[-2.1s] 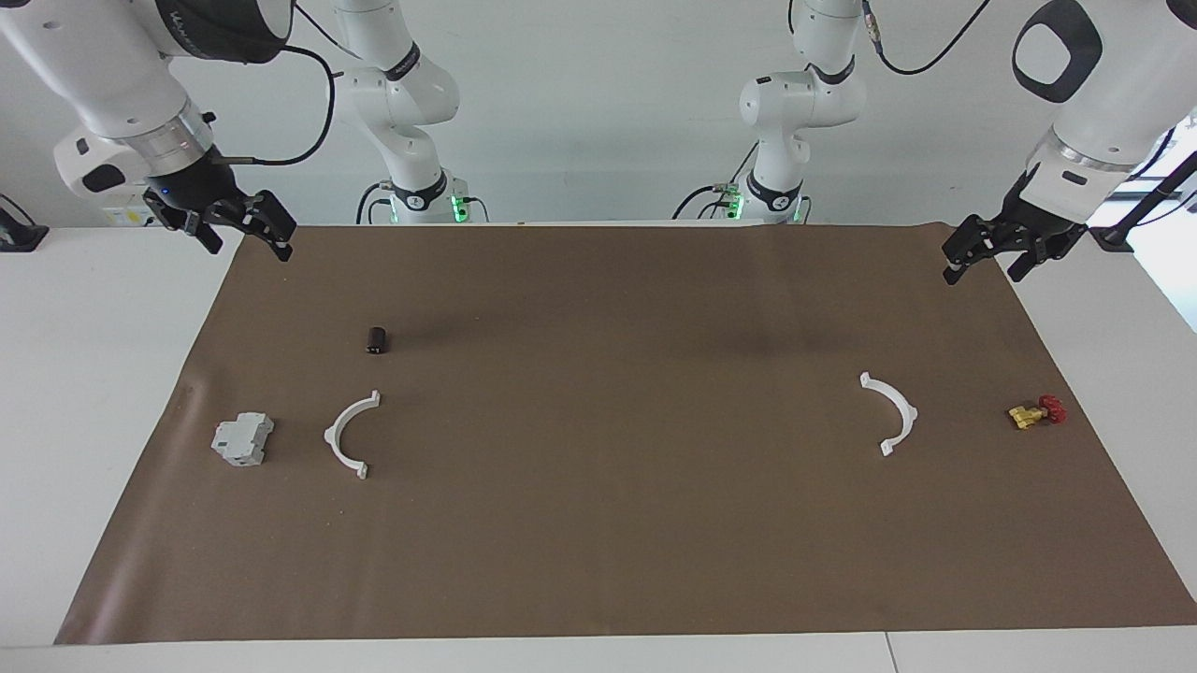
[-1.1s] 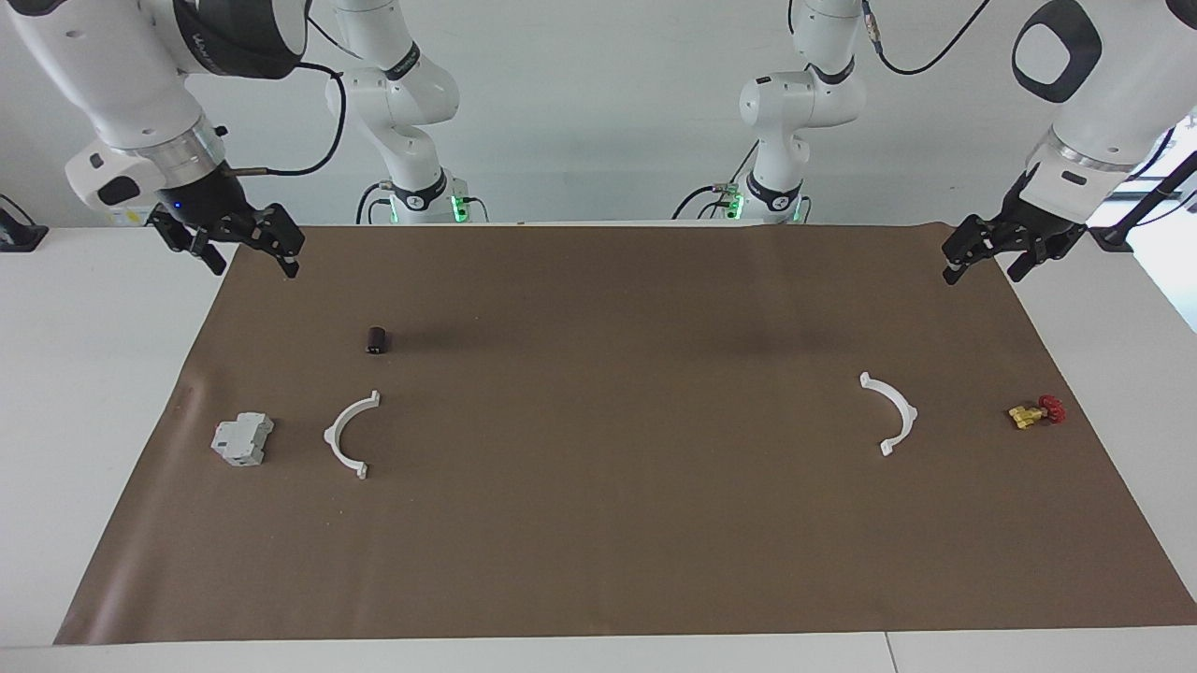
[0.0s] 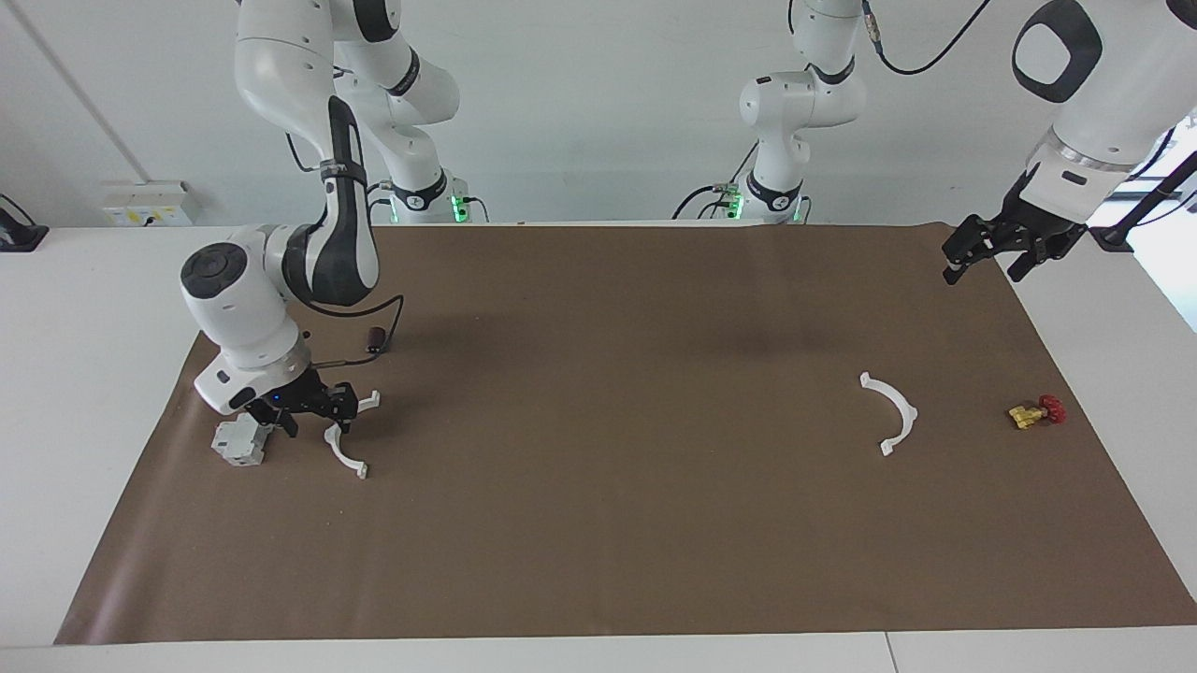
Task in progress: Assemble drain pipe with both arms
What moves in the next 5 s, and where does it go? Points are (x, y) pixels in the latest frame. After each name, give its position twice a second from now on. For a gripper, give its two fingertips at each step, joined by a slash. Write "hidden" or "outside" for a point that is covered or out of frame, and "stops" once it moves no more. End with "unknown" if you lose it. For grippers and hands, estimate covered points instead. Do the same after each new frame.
white half-ring pipe clamp: (348, 432) (348, 432) (348, 432) (348, 432) (379, 423) (469, 410) (559, 400) (593, 401) stops
robot's left gripper: (954, 279)/(1014, 276) (952, 279)/(1012, 276) (949, 280)/(1009, 277) (938, 311)/(996, 308) (911, 358)/(964, 354) (904, 397)/(952, 390) (892, 418)/(935, 414) (904, 420)/(918, 418) (907, 420)/(918, 419) (918, 416)/(929, 415) (916, 407)/(928, 407)
robot's right gripper: (294, 432)/(344, 428) (304, 441)/(344, 437) (315, 440)/(345, 436) (323, 438)/(342, 436) (337, 436)/(349, 434) (446, 413)/(459, 413) (546, 396)/(558, 396) (575, 404)/(587, 404) stops

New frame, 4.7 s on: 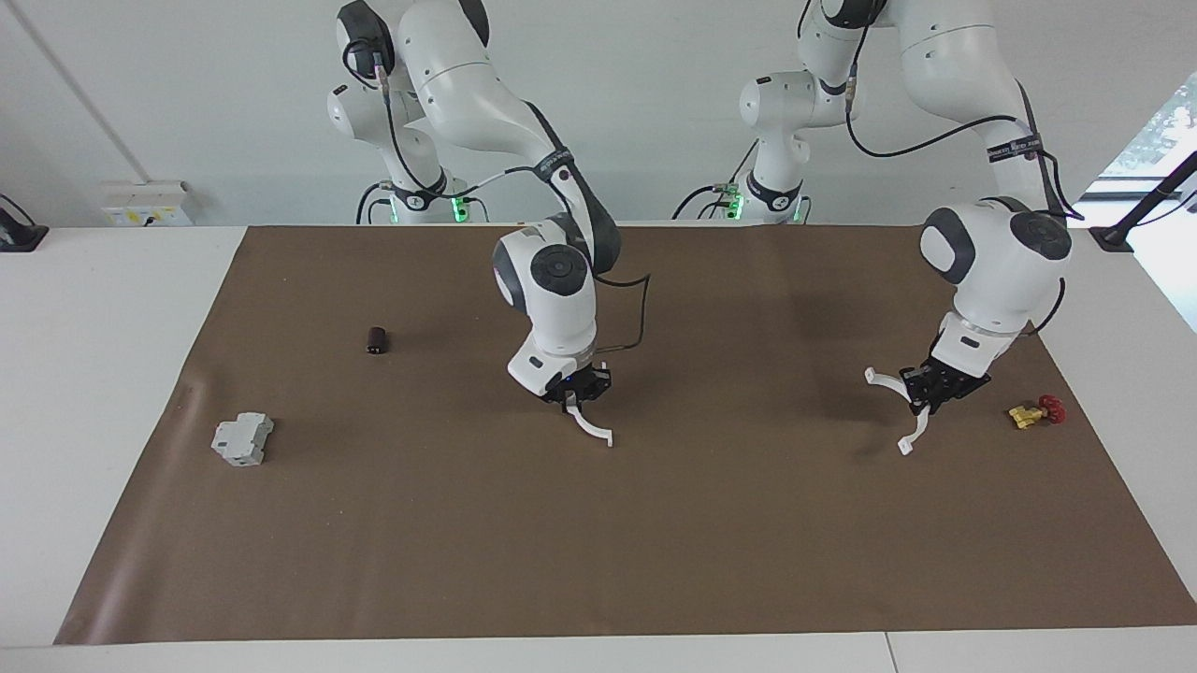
white half-ring pipe clamp: (903, 408) (890, 400) (885, 400) (872, 400) (776, 398) (698, 401) (649, 402) (641, 403) stops
robot's left gripper: (918, 411)/(929, 410) (906, 407)/(918, 407) (899, 407)/(911, 407) (886, 408)/(898, 408) (789, 404)/(801, 403) (687, 400)/(698, 399) (655, 402)/(666, 401) (652, 405)/(663, 404) stops
robot's right gripper: (565, 409)/(577, 408) (573, 404)/(584, 404) (571, 409)/(582, 409) (558, 405)/(599, 402) (462, 380)/(521, 384) (297, 310)/(361, 315) (257, 259)/(323, 266) (246, 247)/(311, 255) stops

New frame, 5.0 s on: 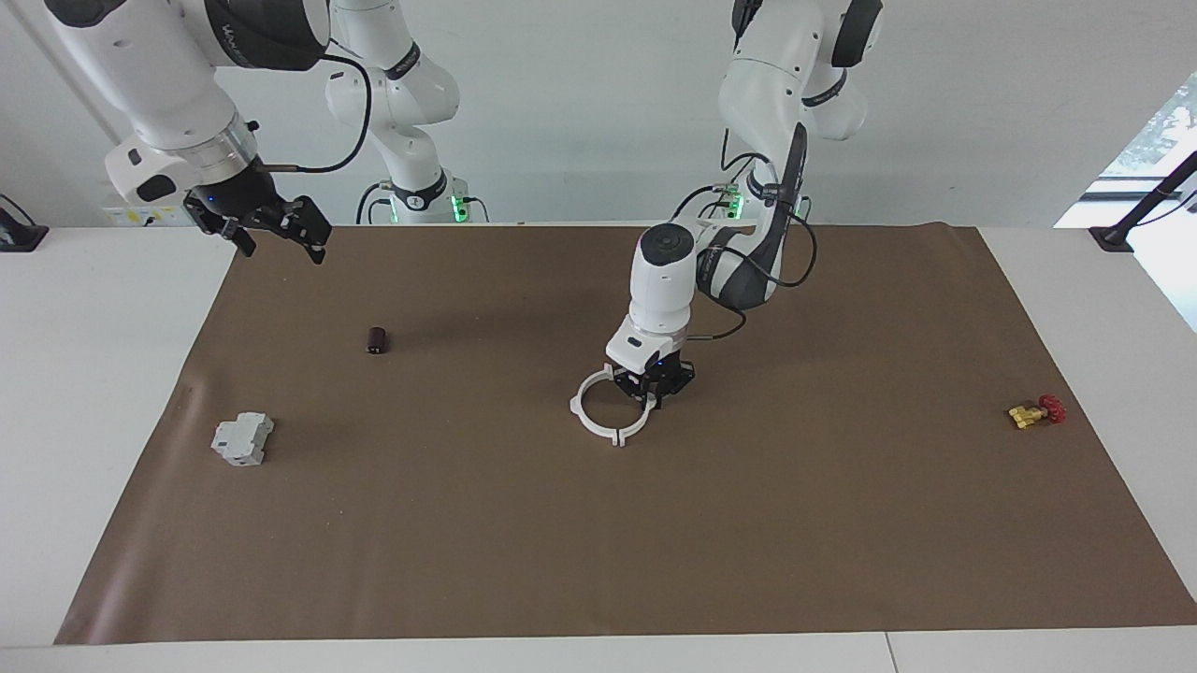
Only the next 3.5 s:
robot's left gripper: (644, 407)/(655, 406) (640, 407)/(651, 407) (639, 408)/(651, 408) (623, 405)/(669, 403) (677, 392)/(729, 386) (781, 391)/(835, 381) (882, 350)/(939, 344) (932, 295)/(992, 291)

